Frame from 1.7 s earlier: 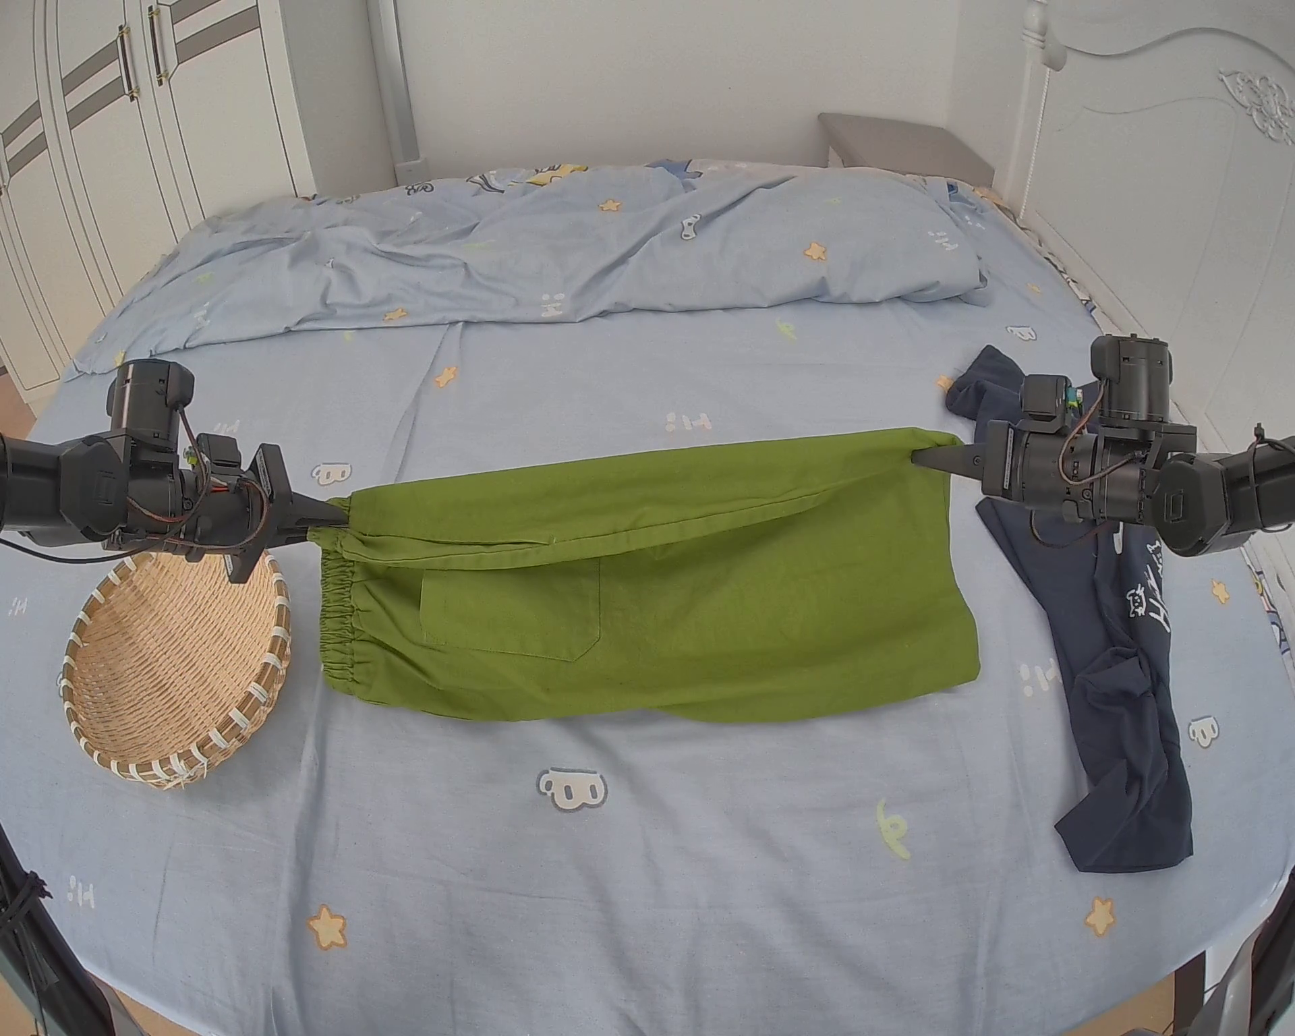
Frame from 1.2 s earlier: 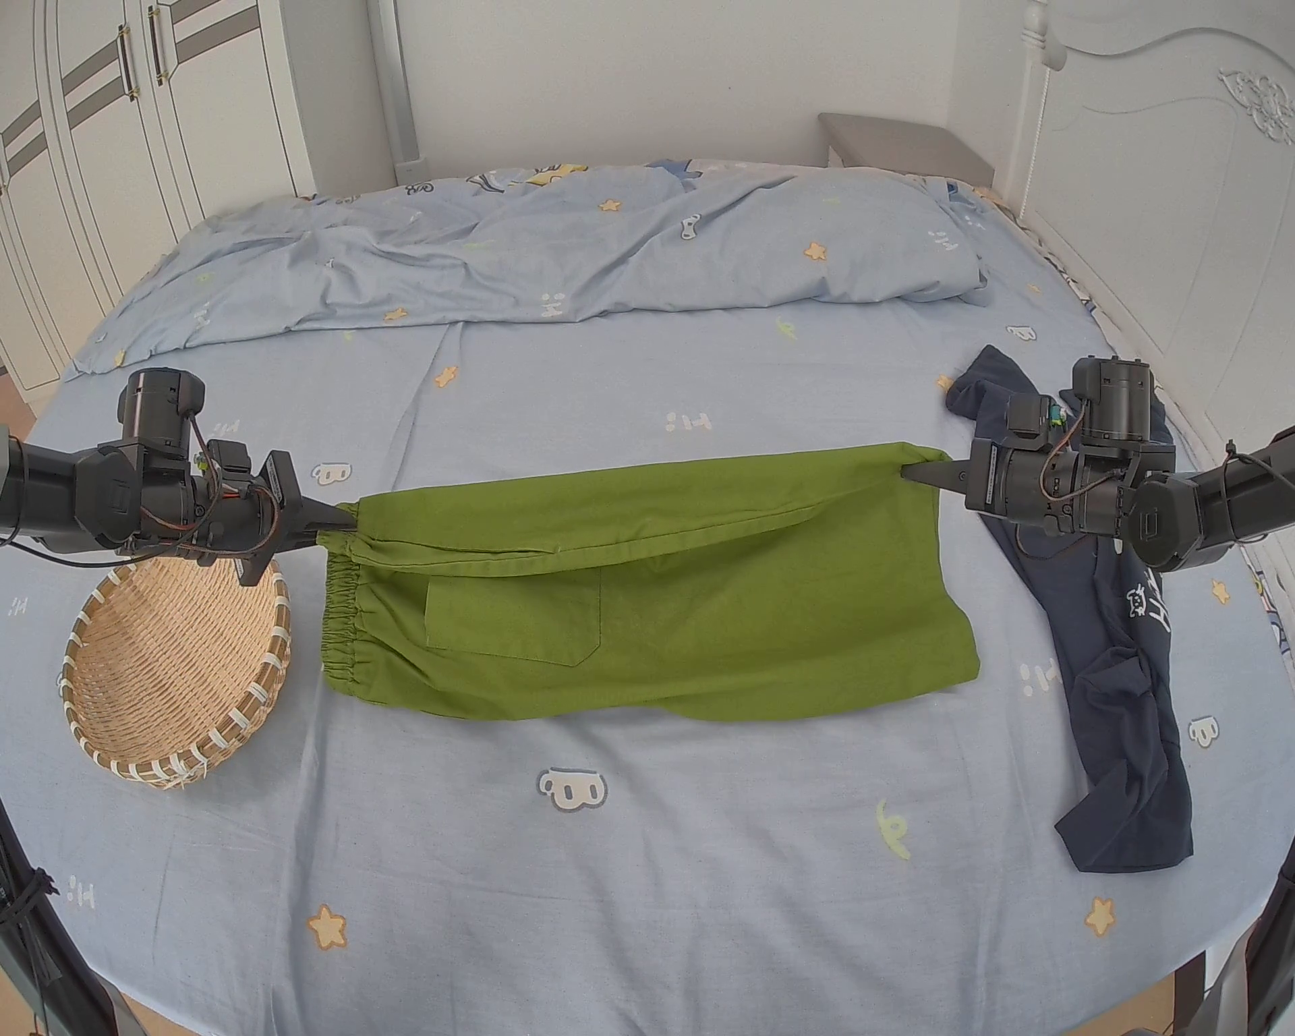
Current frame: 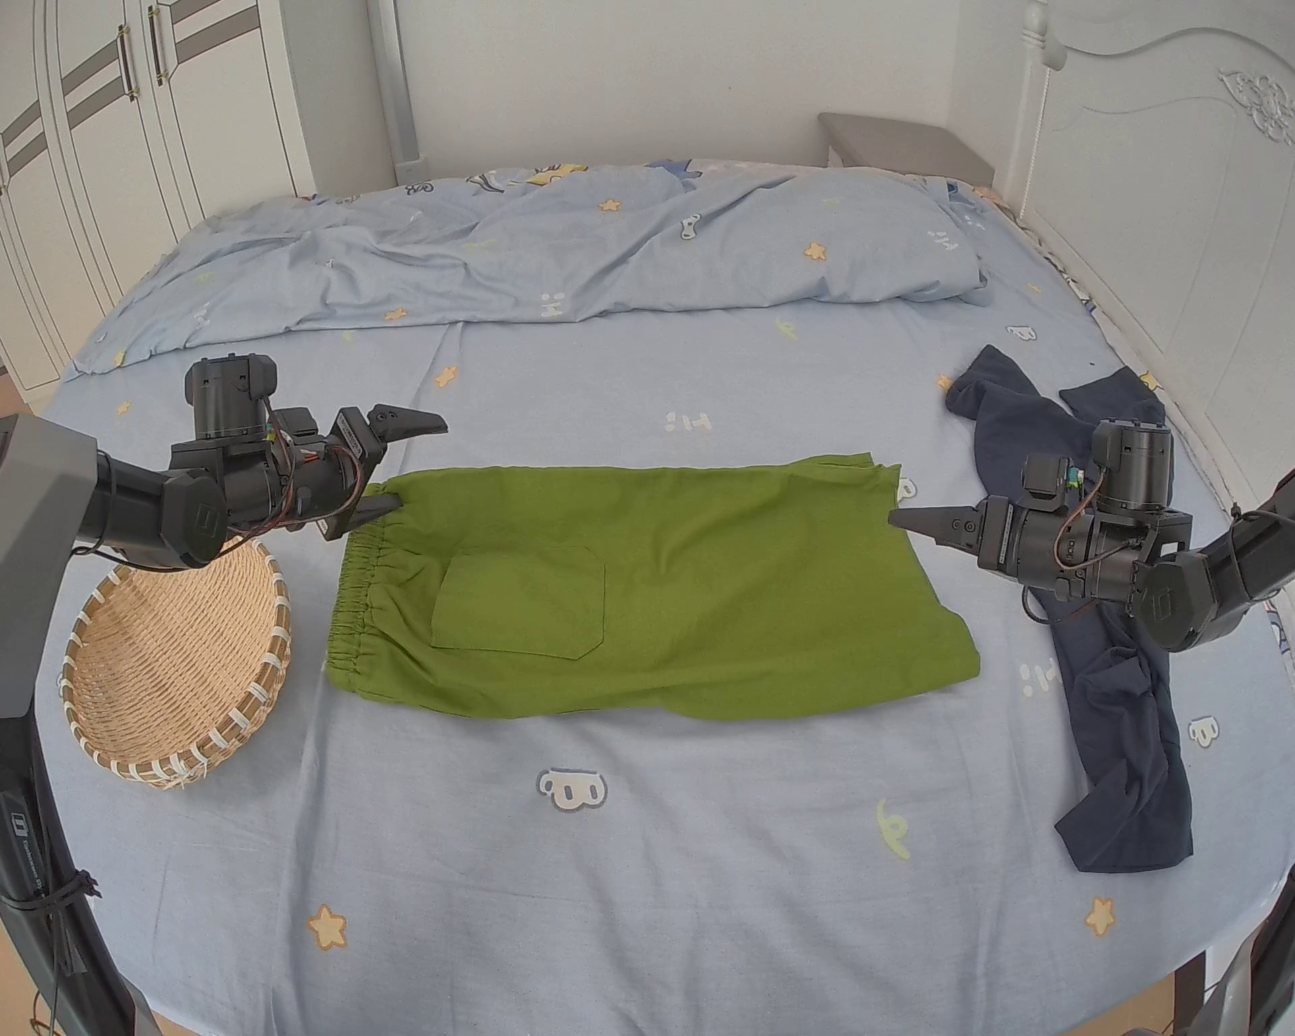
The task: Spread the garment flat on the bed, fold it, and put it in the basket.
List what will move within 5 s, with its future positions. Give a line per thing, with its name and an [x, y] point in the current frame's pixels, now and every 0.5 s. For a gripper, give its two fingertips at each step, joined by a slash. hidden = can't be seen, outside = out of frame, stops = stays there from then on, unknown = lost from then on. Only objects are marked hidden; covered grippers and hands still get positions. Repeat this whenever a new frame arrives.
robot's left gripper: [392, 493]/[434, 422] [397, 503]/[437, 435] [369, 524]/[412, 453] [343, 588]/[393, 535] [352, 617]/[408, 580] [359, 624]/[412, 582] [383, 622]/[426, 572] [396, 605]/[402, 597] [389, 585]/[396, 577] stops
robot's right gripper: [886, 521]/[930, 538] [899, 506]/[942, 524] [902, 499]/[946, 517] [901, 499]/[944, 516] [900, 500]/[943, 517] [895, 504]/[939, 521] [896, 501]/[940, 518] [903, 506]/[948, 529] [896, 522]/[948, 546] [861, 582]/[913, 598] [855, 594]/[898, 614]

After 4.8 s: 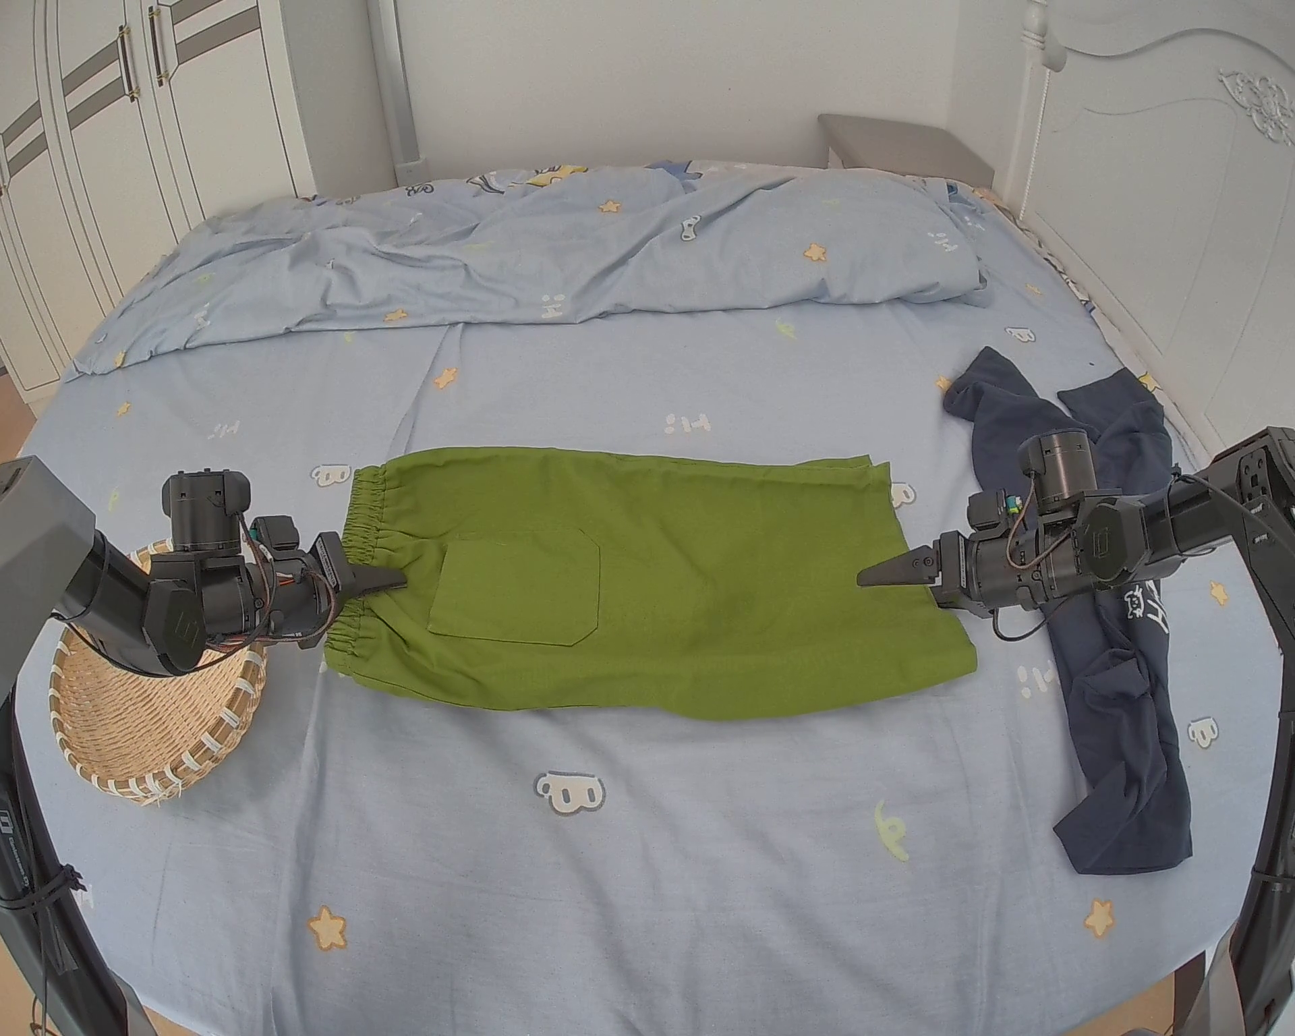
green shorts: [637, 581] [640, 582] [642, 585] [649, 617] [655, 711] [655, 807] [641, 826] [598, 819] [568, 816] [592, 809] [617, 802]
robot's left gripper: [388, 581]/[395, 572] [388, 581]/[395, 573] [388, 582]/[394, 574] [382, 615]/[389, 606] [350, 724]/[358, 716] [332, 826]/[340, 822] [331, 843]/[340, 839] [265, 799]/[274, 796] [231, 766]/[242, 764] [266, 699]/[281, 702] [420, 690]/[442, 692]
robot's right gripper: [853, 594]/[898, 614] [868, 594]/[895, 610] [892, 583]/[895, 585] [916, 594]/[920, 597] [953, 699]/[956, 702] [969, 795]/[972, 796] [950, 791]/[984, 809] [1000, 640]/[1027, 675] [1018, 602]/[1042, 638] [1025, 595]/[1049, 632] [1028, 594]/[1052, 631]

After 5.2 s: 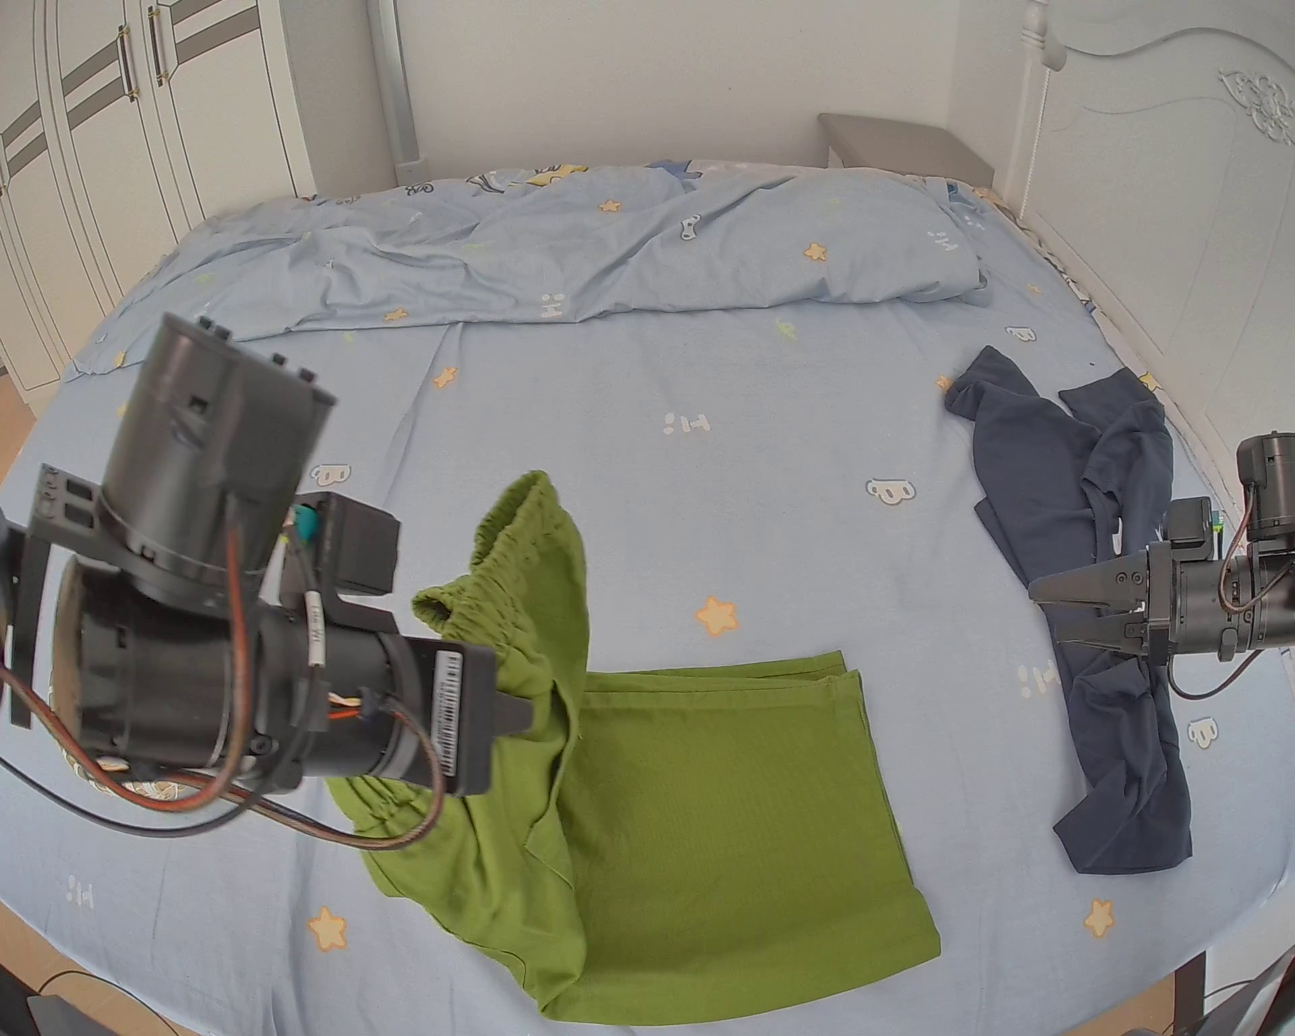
green shorts: [627, 799] [684, 812] [724, 824] [734, 833] stops
robot's left gripper: [498, 697]/[522, 701] [649, 730]/[677, 733] [760, 758]/[788, 758] [761, 767]/[892, 760] [725, 753]/[885, 717] [535, 761]/[636, 700] [524, 771]/[611, 727] [552, 807]/[635, 770] [578, 848]/[659, 827] [628, 843]/[708, 830] [659, 842]/[667, 840]
robot's right gripper: [1027, 595]/[1052, 632] [1024, 597]/[1049, 634] [1019, 603]/[1045, 639] [1018, 605]/[1044, 641] [1004, 620]/[1030, 654] [852, 784]/[899, 771] [774, 948]/[840, 909] [832, 983]/[889, 943] [885, 931]/[933, 899] [993, 675]/[1018, 678] [1047, 581]/[1056, 598]

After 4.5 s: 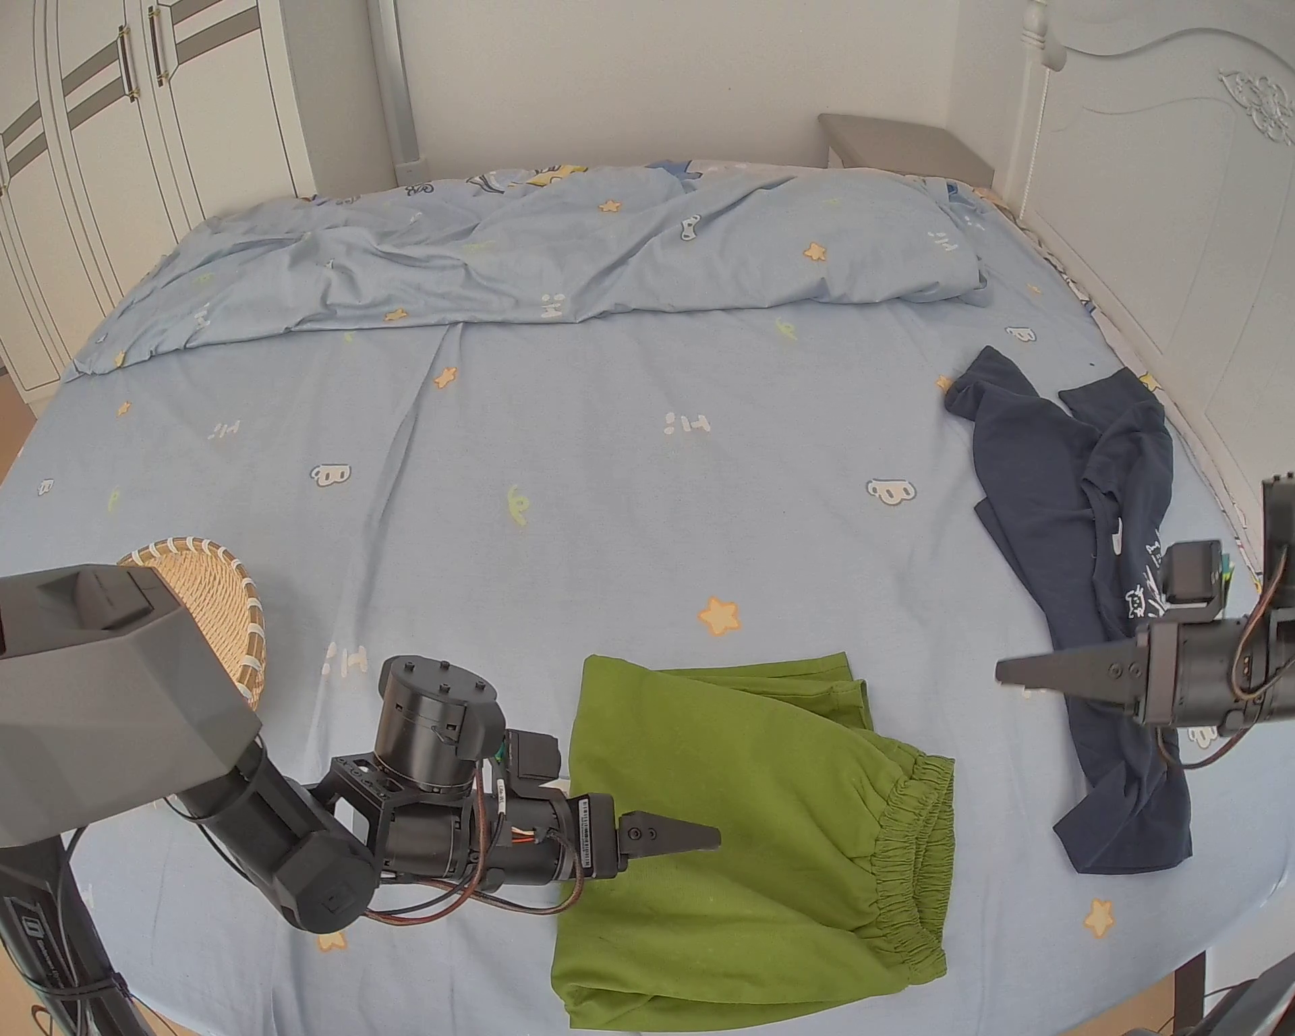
green shorts: [741, 844] [736, 838] [605, 777] [521, 734] [507, 719] [486, 715] [412, 653] [333, 612] [327, 651] [324, 672] [321, 676]
woven wicker basket: [158, 670] [158, 670] [158, 670] [177, 674] [224, 685] [270, 697] [287, 702] stops
robot's left gripper: [628, 843]/[708, 830] [659, 842]/[667, 840] [552, 801]/[561, 797] [453, 672]/[461, 667] [451, 666]/[459, 661] [466, 704]/[475, 702] [377, 643]/[384, 643] [234, 510]/[240, 508] [237, 597]/[243, 594] [250, 662]/[257, 658] [219, 688]/[284, 656]
robot's right gripper: [993, 675]/[1018, 678] [1047, 581]/[1056, 598] [1052, 567]/[1060, 593] [1050, 564]/[1057, 596] [1046, 570]/[1053, 600] [1044, 575]/[1050, 605] [1044, 577]/[1049, 606] [1045, 576]/[1050, 604] [1043, 579]/[1049, 607] [1040, 590]/[1043, 614] [1039, 593]/[1042, 616]

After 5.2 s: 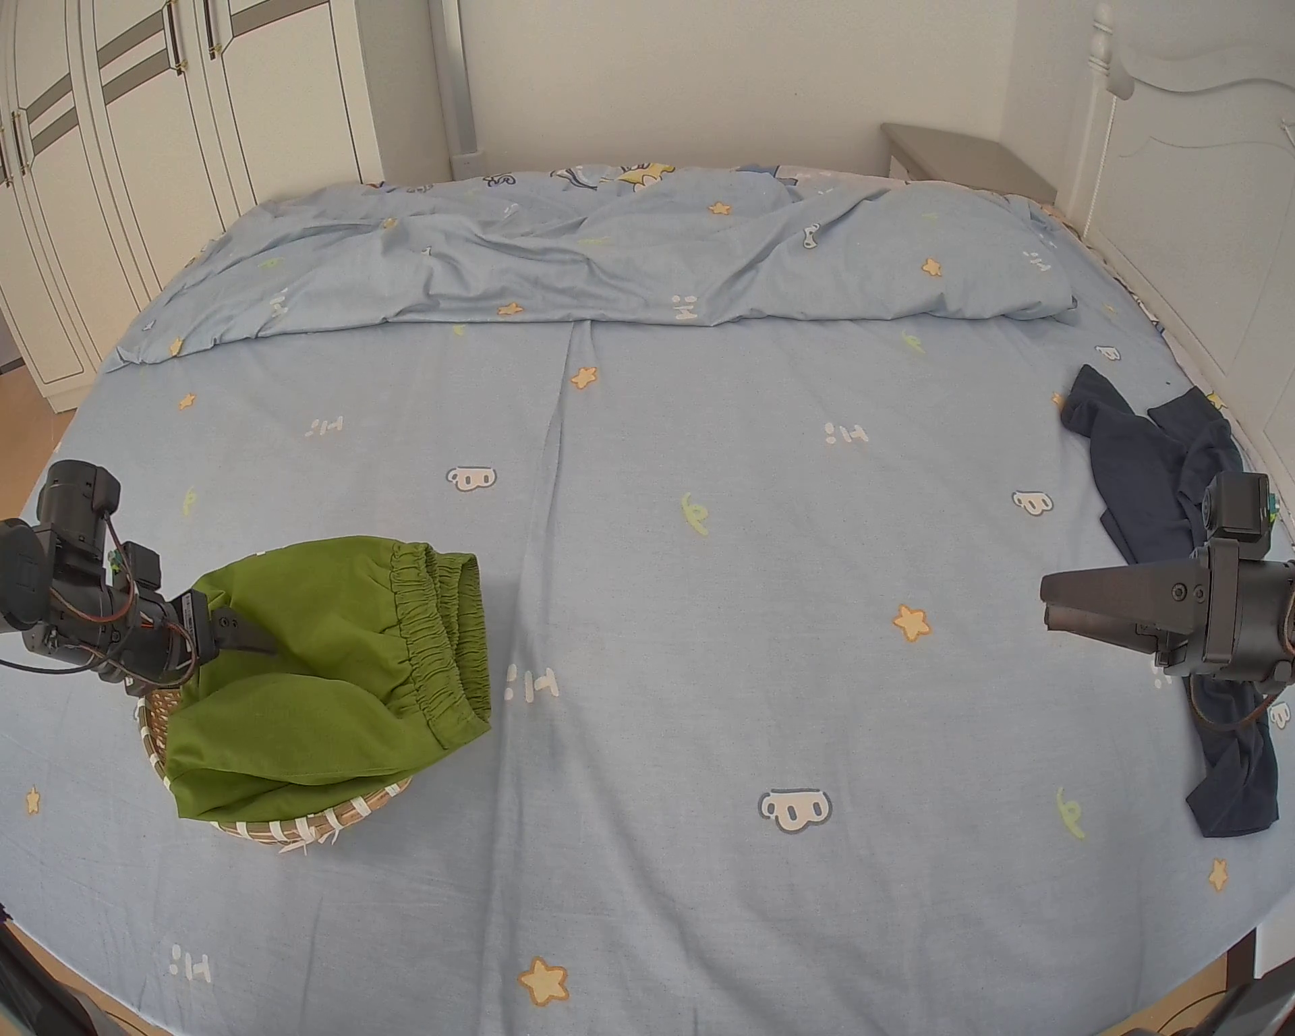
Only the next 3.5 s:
robot's left gripper: [200, 672]/[268, 640] [98, 595]/[179, 571] [49, 649]/[133, 632] outside/[52, 836] [28, 889]/[97, 902] [55, 868]/[144, 915] stops
robot's right gripper: [1039, 593]/[1042, 616] [1028, 621]/[1031, 635] [1037, 816]/[1064, 747] [1148, 951]/[1172, 855] [1160, 985]/[1202, 893] [1221, 866]/[1272, 813] [1252, 831]/outside [1221, 865]/[1289, 819]

